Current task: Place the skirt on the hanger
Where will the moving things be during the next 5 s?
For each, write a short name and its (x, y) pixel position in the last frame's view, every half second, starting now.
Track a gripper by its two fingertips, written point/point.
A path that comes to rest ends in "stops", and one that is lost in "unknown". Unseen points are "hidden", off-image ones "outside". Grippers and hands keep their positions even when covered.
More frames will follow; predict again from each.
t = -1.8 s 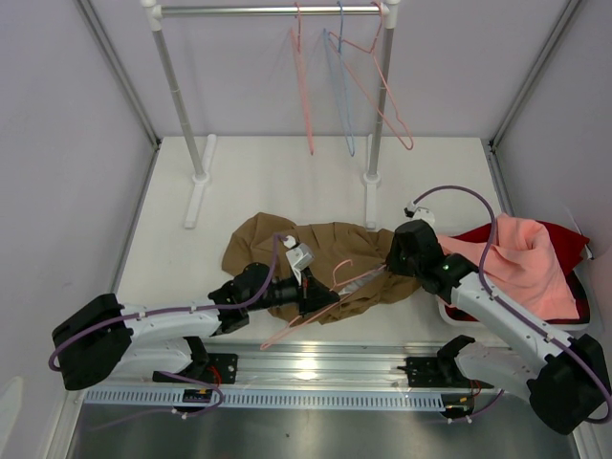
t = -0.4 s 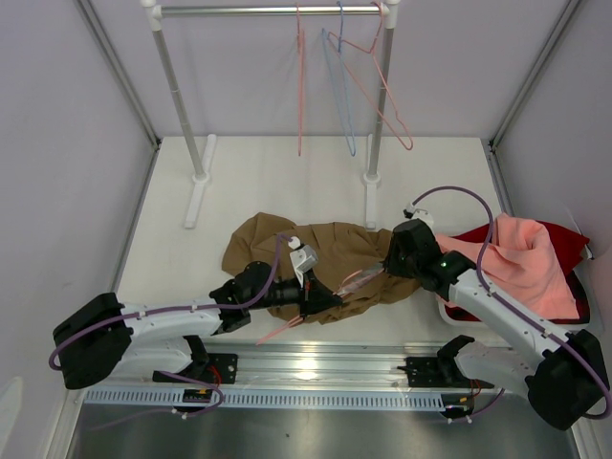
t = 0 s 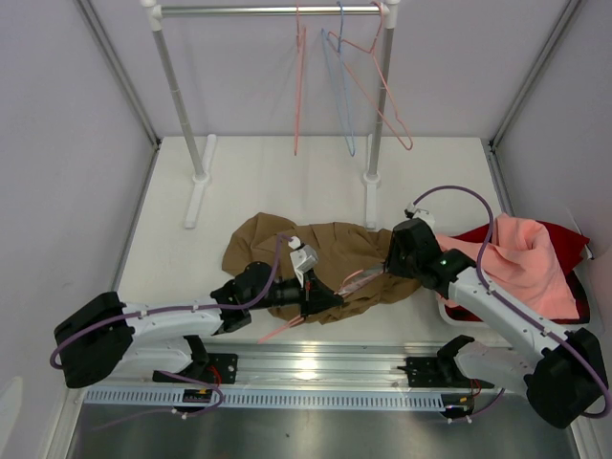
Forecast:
pink wire hanger: (325, 302) (326, 301) (328, 300) (331, 299) (337, 297) (342, 295) (345, 291) (348, 289) stops
robot's left gripper: (344, 300)/(344, 300) (347, 301)/(347, 301) (350, 300)/(350, 300) (353, 297)/(353, 297) (356, 292)/(356, 292) (361, 290)/(361, 290) (368, 283)/(368, 283) (371, 280)/(371, 280) (370, 280)/(370, 280) (370, 284)/(370, 284) (372, 290)/(372, 290)
robot's right gripper: (386, 263)/(396, 265) (386, 263)/(396, 265) (392, 258)/(393, 258) (388, 258)/(404, 262) (396, 256)/(414, 262) (399, 260)/(414, 264) (401, 246)/(415, 250) (402, 243)/(413, 246) (402, 242)/(410, 244) (401, 236)/(401, 237) (398, 234)/(399, 235)

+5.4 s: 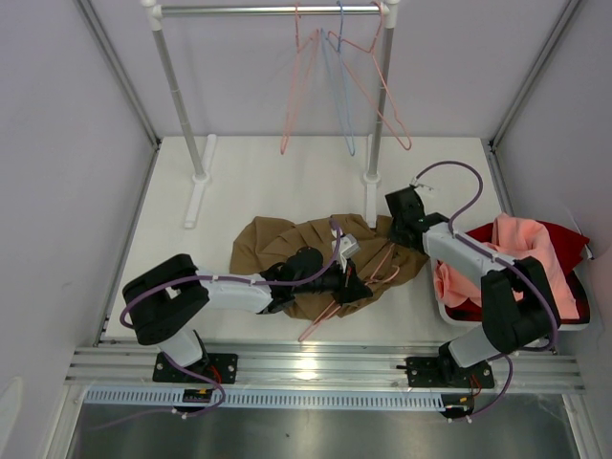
pink wire hanger: (353, 289) (351, 289) (345, 282) (350, 272) (351, 270) (351, 270) (351, 270) (350, 269) (350, 267) (354, 264) (355, 263)
robot's left gripper: (372, 291)/(372, 291) (371, 289)/(371, 289) (365, 277)/(365, 277) (363, 267)/(363, 267) (368, 263)/(368, 263) (368, 264)/(368, 264) (369, 264)/(369, 264) (366, 263)/(366, 263) (364, 262)/(365, 263) (335, 255)/(347, 259) (281, 274)/(303, 271)
robot's right gripper: (396, 236)/(399, 237) (393, 240)/(396, 241) (387, 242)/(395, 245) (403, 224)/(424, 232) (376, 238)/(393, 237) (365, 242)/(380, 238) (362, 245)/(376, 241) (359, 242)/(368, 240) (362, 239)/(362, 239) (365, 234)/(365, 234) (367, 234)/(367, 234)

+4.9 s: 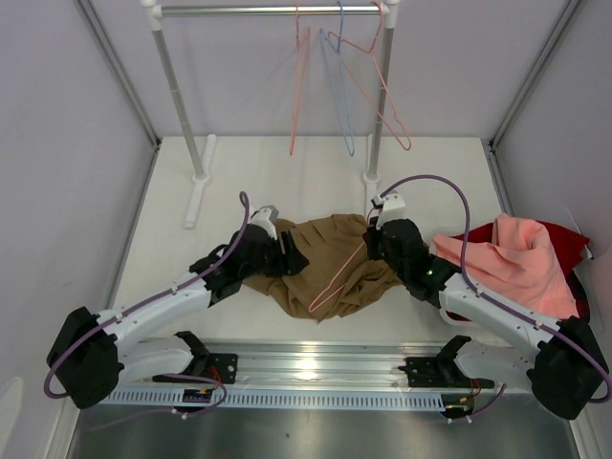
brown skirt: (323, 264) (323, 263) (323, 261) (315, 253) (302, 249) stops
pink wire hanger: (355, 264) (356, 261) (357, 256) (351, 253) (337, 256) (339, 256) (343, 256) (352, 261) stops
robot's left gripper: (290, 262)/(308, 261) (280, 286)/(301, 280) (292, 279)/(292, 279) (269, 265)/(269, 265) (251, 260)/(251, 260) (262, 266)/(275, 265) (274, 284)/(292, 286) (289, 281)/(307, 287) (289, 279)/(296, 282) (286, 276)/(301, 282) (292, 284)/(307, 292)
robot's right gripper: (367, 234)/(367, 234) (370, 232)/(370, 232) (373, 229)/(373, 229) (367, 228)/(367, 228) (350, 231)/(350, 231) (355, 227)/(355, 227) (365, 230)/(365, 230) (374, 236)/(374, 236) (377, 238)/(377, 238) stops

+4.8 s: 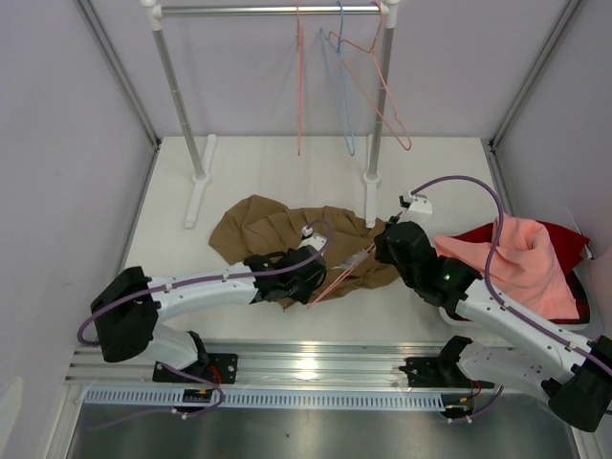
pink wire hanger: (355, 263) (356, 263) (357, 263) (355, 259) (352, 252) (348, 244) stops
robot's left gripper: (293, 282)/(308, 291) (290, 281)/(302, 288) (296, 278)/(296, 278) (293, 268)/(293, 268) (290, 261)/(290, 261) (294, 260)/(294, 260) (294, 264)/(294, 264) (290, 280)/(301, 283) (284, 290)/(300, 294) (290, 284)/(307, 288) (294, 281)/(311, 285)
robot's right gripper: (378, 237)/(378, 237) (380, 237)/(380, 237) (380, 237)/(380, 237) (377, 235)/(377, 235) (374, 224)/(374, 224) (367, 217)/(367, 217) (362, 221)/(362, 221) (364, 225)/(364, 225) stops

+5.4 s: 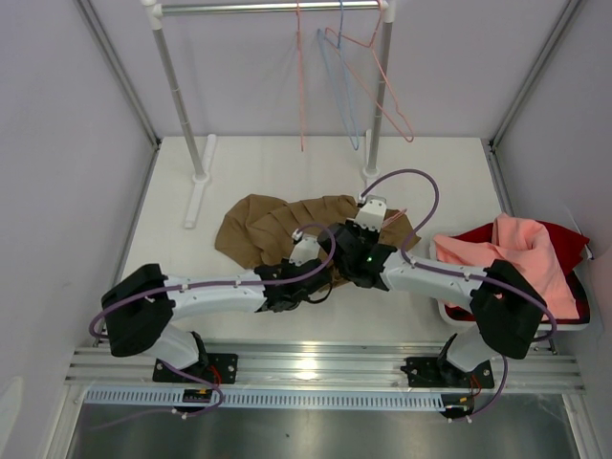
brown skirt: (310, 240) (321, 263) (323, 278) (322, 280) (324, 282) (325, 286) stops
pink wire hanger: (350, 248) (356, 260) (356, 267) (355, 270) (357, 278) (361, 284) (363, 287) (363, 290) stops
robot's left gripper: (298, 283)/(298, 283) (307, 282)/(307, 282) (282, 284)/(282, 284) (283, 296)/(283, 296) (287, 304)/(289, 304) (283, 306)/(295, 310) (289, 324)/(309, 332) (291, 319)/(315, 326) (296, 323)/(319, 330) (306, 322)/(329, 329) (307, 335)/(320, 339)
robot's right gripper: (364, 230)/(364, 230) (368, 237)/(368, 237) (361, 254)/(361, 254) (360, 257)/(360, 257) (358, 273)/(358, 273) (359, 278)/(359, 278) (359, 280)/(359, 280) (362, 280)/(362, 280) (362, 279)/(362, 279) (365, 277)/(365, 277) (360, 279)/(360, 279)

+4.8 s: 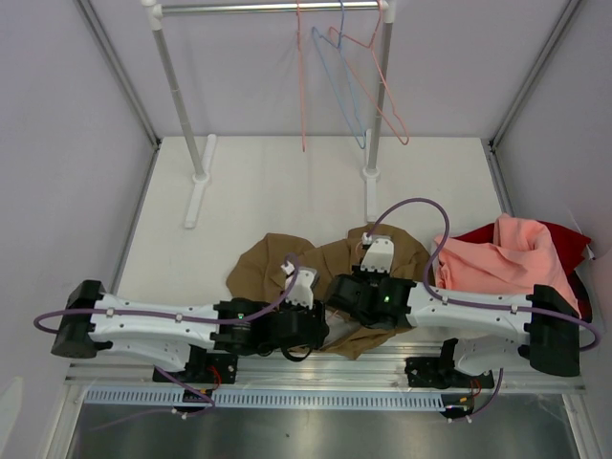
brown skirt: (327, 289) (327, 289) (328, 289) (317, 272) (319, 262) stops
pink wire hanger: (364, 294) (361, 294) (358, 280) (348, 263) (342, 273) (337, 272) (335, 272) (335, 275) stops
robot's left gripper: (309, 324)/(328, 330) (304, 337)/(307, 338) (286, 292)/(289, 292) (282, 222)/(285, 222) (272, 287)/(275, 287) (269, 286)/(272, 286) (266, 287)/(269, 287) (266, 288)/(272, 287) (262, 276)/(273, 276) (273, 272)/(279, 273) (279, 281)/(290, 283)
robot's right gripper: (365, 278)/(365, 278) (358, 279)/(358, 279) (359, 261)/(359, 261) (354, 238)/(354, 238) (336, 257)/(337, 257) (303, 286)/(310, 284) (291, 303)/(300, 299) (295, 316)/(301, 313) (294, 314)/(295, 313) stops

